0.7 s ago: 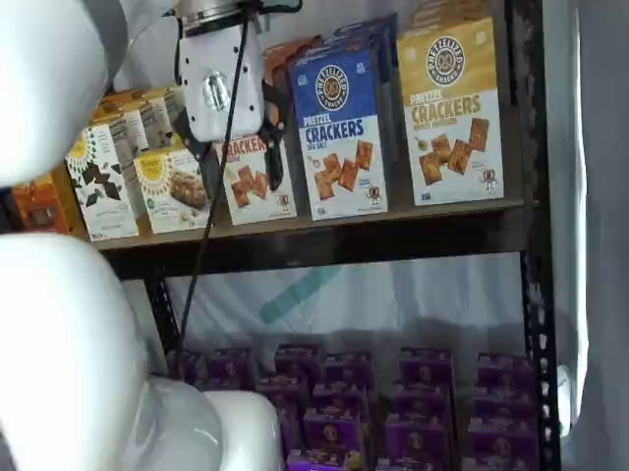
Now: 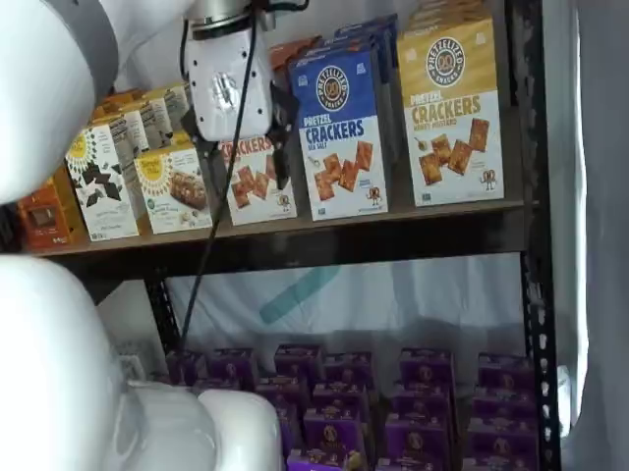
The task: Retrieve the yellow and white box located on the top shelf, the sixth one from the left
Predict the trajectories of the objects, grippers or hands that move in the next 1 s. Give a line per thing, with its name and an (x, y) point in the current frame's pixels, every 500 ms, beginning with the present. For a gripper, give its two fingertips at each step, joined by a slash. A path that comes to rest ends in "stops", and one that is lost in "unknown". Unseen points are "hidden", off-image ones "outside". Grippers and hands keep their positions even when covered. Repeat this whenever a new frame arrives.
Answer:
gripper: (226, 186)/(282, 183) (276, 170)/(332, 160) (317, 146)/(374, 133)

